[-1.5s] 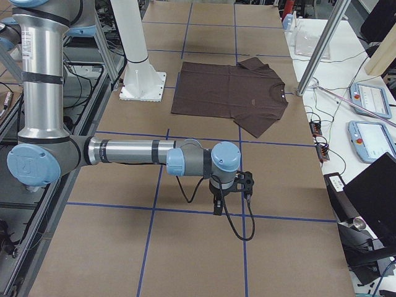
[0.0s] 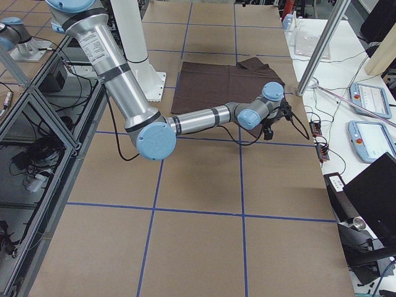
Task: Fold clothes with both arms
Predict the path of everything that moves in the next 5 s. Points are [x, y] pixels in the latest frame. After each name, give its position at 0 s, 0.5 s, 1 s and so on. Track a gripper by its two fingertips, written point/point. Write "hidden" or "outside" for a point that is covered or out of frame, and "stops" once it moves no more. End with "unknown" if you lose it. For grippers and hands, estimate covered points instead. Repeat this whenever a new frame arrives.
robot's left gripper: [249, 2]/[244, 8] [250, 9]/[245, 14] [252, 9]/[247, 14] [252, 9]/[248, 14] [252, 9]/[248, 14] [252, 9]/[248, 14] [252, 8]/[248, 14] [253, 7]/[249, 12] [254, 6]/[250, 12] [254, 6]/[251, 12] [254, 15]/[252, 20]
robot's right gripper: [261, 124]/[266, 139] [262, 121]/[265, 134] [257, 125]/[261, 138] [256, 128]/[259, 140] [256, 130]/[258, 139] [256, 131]/[258, 136] [259, 127]/[259, 127] [263, 106]/[263, 106] [257, 95]/[257, 95] [256, 94]/[256, 95] [254, 90]/[256, 99]

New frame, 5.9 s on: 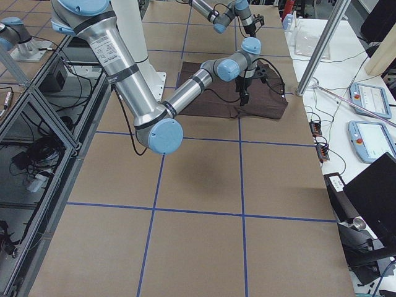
robot's left gripper: [256, 44]/[257, 50] [257, 50]/[258, 57] [256, 53]/[257, 60] [256, 55]/[257, 61] [255, 55]/[256, 61] [256, 56]/[256, 61] [256, 59]/[256, 60] [256, 58]/[256, 59] [255, 65]/[255, 65] [257, 77]/[257, 77] [258, 77]/[258, 77]

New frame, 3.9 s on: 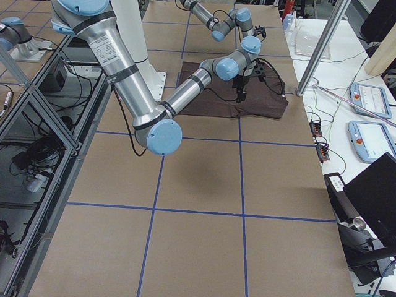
robot's left gripper: [256, 60]/[256, 60] [257, 76]/[257, 76] [258, 77]/[258, 77] [257, 75]/[259, 78] [249, 70]/[252, 75] [237, 53]/[238, 59] [228, 39]/[228, 45] [228, 38]/[227, 43] stops
robot's right gripper: [234, 89]/[238, 102] [234, 89]/[238, 102] [234, 88]/[238, 102] [233, 88]/[238, 102] [232, 89]/[235, 102] [212, 91]/[212, 104] [193, 100]/[190, 111] [180, 103]/[176, 114] [175, 107]/[171, 117] stops

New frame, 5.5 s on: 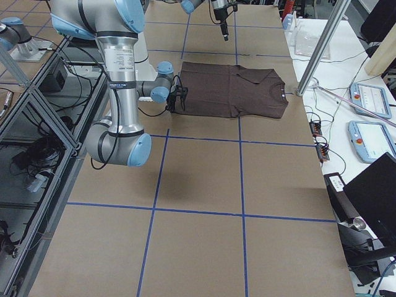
robot's left gripper: [227, 36]/[227, 41] [227, 36]/[227, 41] [227, 36]/[227, 41] [226, 35]/[226, 39] [226, 35]/[226, 39] [226, 35]/[226, 39] [226, 35]/[226, 39] [218, 40]/[219, 44] [197, 52]/[201, 57] [188, 55]/[192, 61] [183, 58]/[187, 65]
robot's right gripper: [173, 109]/[172, 113] [173, 111]/[173, 111] [175, 110]/[174, 113] [176, 109]/[174, 114] [175, 111]/[173, 115] [175, 112]/[174, 115] [175, 112]/[175, 112] [180, 106]/[180, 106] [183, 97]/[183, 97] [184, 92]/[184, 93] [184, 92]/[184, 92]

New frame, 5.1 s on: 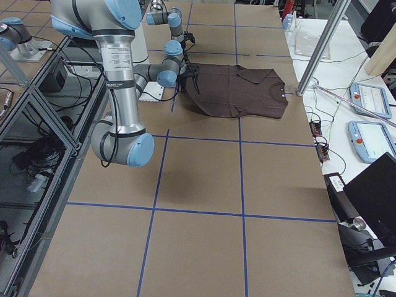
dark brown T-shirt: [233, 91] [233, 91] [233, 91] [233, 91] [233, 91] [229, 90] [221, 89] [221, 90] [227, 90] [233, 90] [239, 90]
robot's left gripper: [182, 59]/[187, 65] [182, 60]/[186, 66] [182, 61]/[185, 66] [183, 63]/[185, 65] [184, 64]/[185, 64] [183, 60]/[183, 60] [173, 52]/[173, 52] [174, 47]/[174, 47] [197, 43]/[197, 43] [221, 43]/[221, 43] [239, 48]/[239, 48]
robot's right gripper: [184, 92]/[184, 92] [185, 92]/[184, 92] [185, 91]/[184, 92] [185, 91]/[184, 92] [185, 92]/[184, 92] [181, 93]/[181, 94] [167, 94]/[167, 94] [170, 90]/[170, 91] [198, 87]/[198, 88] [226, 93]/[226, 93] [249, 100]/[249, 100]

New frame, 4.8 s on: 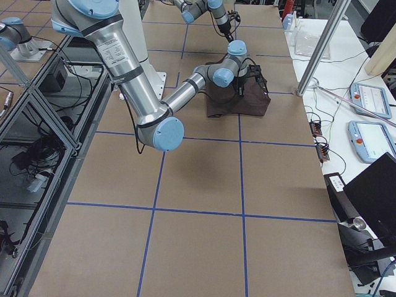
robot's left gripper: [233, 46]/[233, 46] [249, 49]/[249, 49] [256, 53]/[256, 53] [257, 54]/[257, 54] [259, 55]/[259, 55] [259, 54]/[260, 56] [256, 50]/[262, 56] [255, 49]/[261, 54] stops
robot's right gripper: [242, 96]/[242, 97] [258, 102]/[258, 103] [267, 104]/[267, 104] [271, 106]/[271, 107] [269, 103]/[269, 104] [267, 102]/[267, 103] [259, 99]/[259, 111] [232, 104]/[232, 116] [228, 106]/[228, 115] stops

